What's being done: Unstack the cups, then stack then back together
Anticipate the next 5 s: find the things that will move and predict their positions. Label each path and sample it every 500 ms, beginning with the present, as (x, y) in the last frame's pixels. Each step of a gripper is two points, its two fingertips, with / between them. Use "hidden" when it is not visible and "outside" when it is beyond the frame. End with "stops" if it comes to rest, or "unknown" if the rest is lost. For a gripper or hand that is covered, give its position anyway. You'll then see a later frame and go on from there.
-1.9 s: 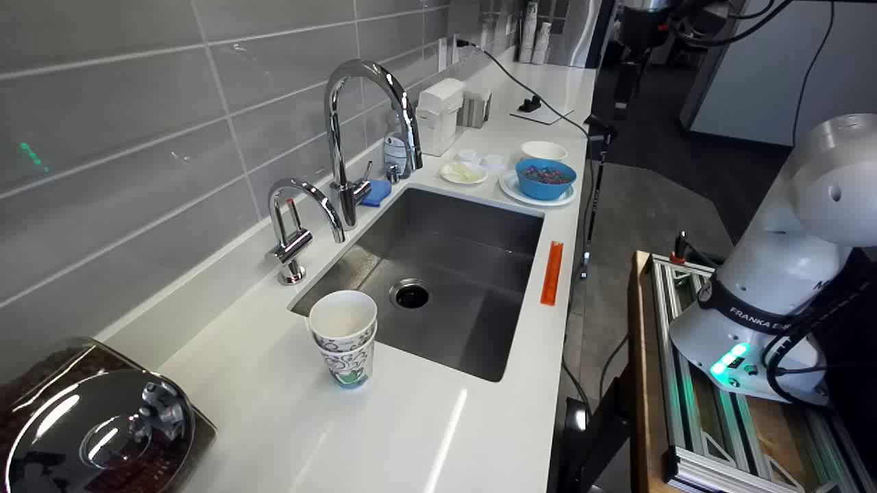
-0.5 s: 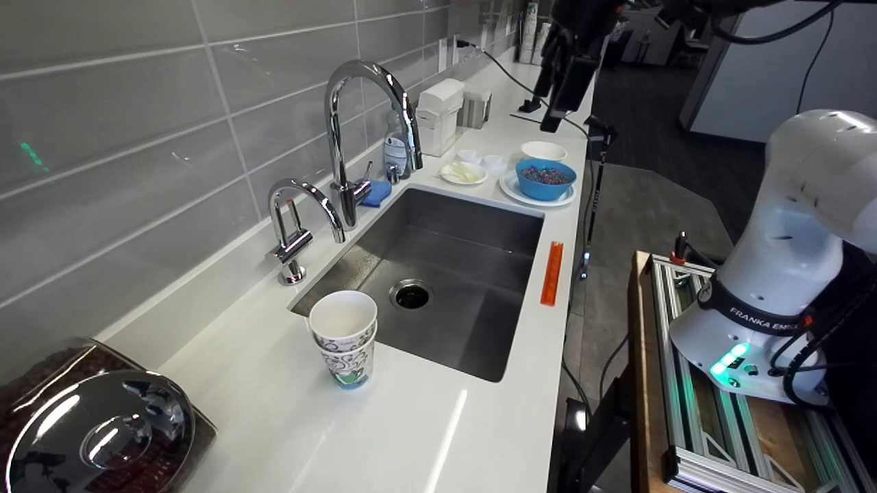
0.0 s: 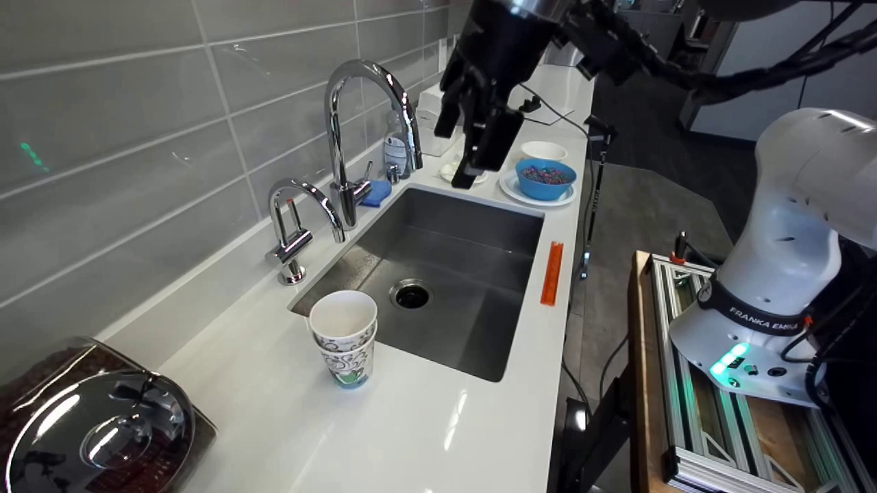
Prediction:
patterned paper cup: (344, 333) (344, 333) (344, 333) (344, 333) (344, 333) (344, 333) (344, 333) (344, 333) (343, 333) (332, 334) (322, 334)
gripper: (440, 137)/(458, 185) (404, 188)/(428, 239) (410, 204)/(428, 254) (399, 235)/(393, 287) (393, 252)/(378, 302) (383, 257)/(364, 305) (359, 268)/(344, 300) (355, 273)/(338, 310) (347, 290)/(343, 299) (335, 295)/(334, 297) (327, 293)/(326, 295)

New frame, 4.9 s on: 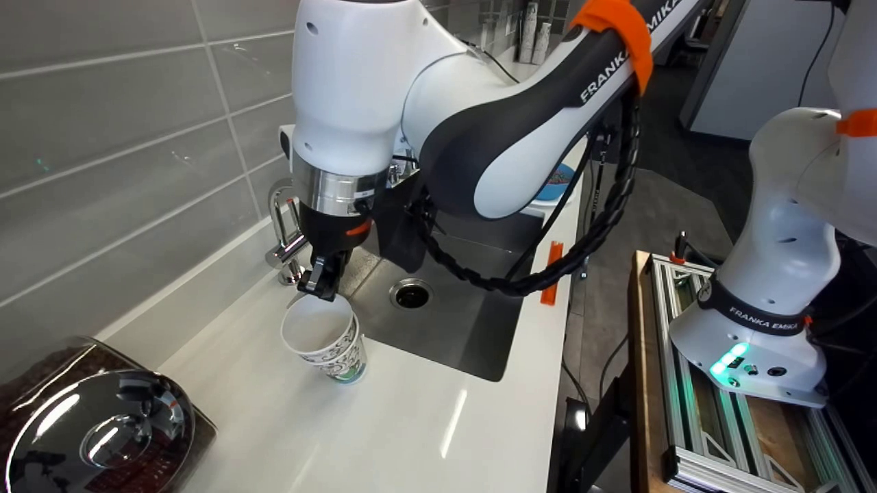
patterned paper cup: (323, 336) (316, 325) (308, 315) (301, 294) (304, 273) (325, 282) (357, 304) (383, 332) (406, 362) (428, 392) (433, 398)
gripper: (327, 293)/(326, 295) (324, 288)/(323, 290) (317, 271)/(316, 273) (311, 250)/(310, 252) (316, 226)/(314, 228) (333, 231)/(331, 233) (369, 256)/(368, 258) (397, 298)/(397, 300) (425, 325)/(425, 327) (430, 354)/(430, 356) (424, 347)/(427, 379)

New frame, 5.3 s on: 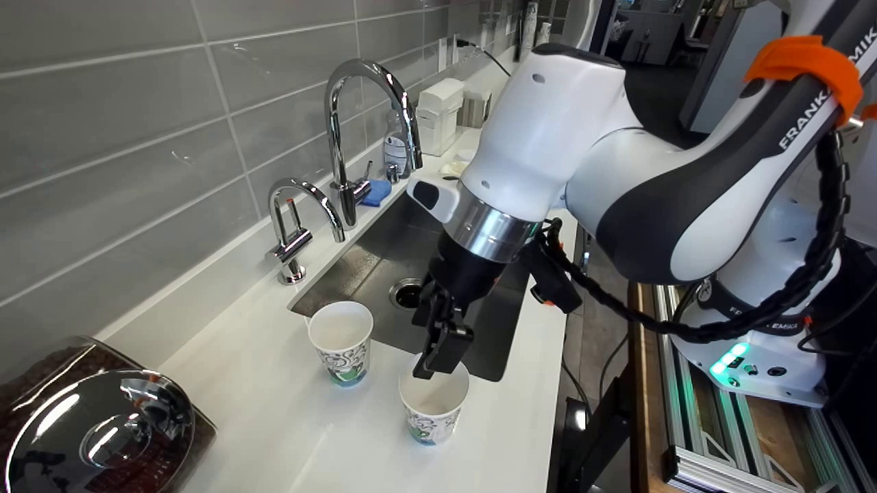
patterned paper cup: (343, 342) (343, 342) (343, 342) (343, 342) (343, 342) (342, 342) (340, 341) (337, 340) (339, 320) (345, 290) (384, 276)
gripper: (418, 327)/(421, 375) (404, 282)/(401, 331) (392, 253)/(382, 297) (381, 269)/(369, 316) (373, 283)/(360, 324) (365, 291)/(350, 328) (356, 310)/(349, 327) (347, 313)/(346, 315) (337, 293)/(336, 294) (353, 257)/(352, 259) (390, 238)/(389, 239)

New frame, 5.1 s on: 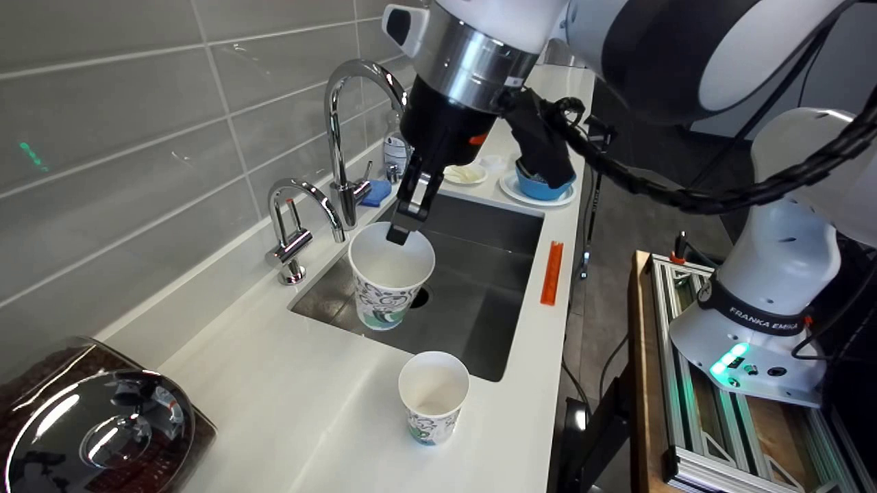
patterned paper cup: (389, 274) (431, 285) (453, 308) (459, 331) (449, 346) (442, 353) (434, 359) (435, 375) (437, 392) stops
gripper: (395, 237)/(395, 238) (429, 245)/(429, 247) (444, 267)/(445, 269) (445, 290)/(446, 292) (436, 304)/(437, 305) (429, 318)/(430, 319) (422, 319)/(423, 320) (421, 314)/(421, 316) (416, 299)/(426, 328) (410, 281)/(427, 333) (413, 279)/(428, 333)

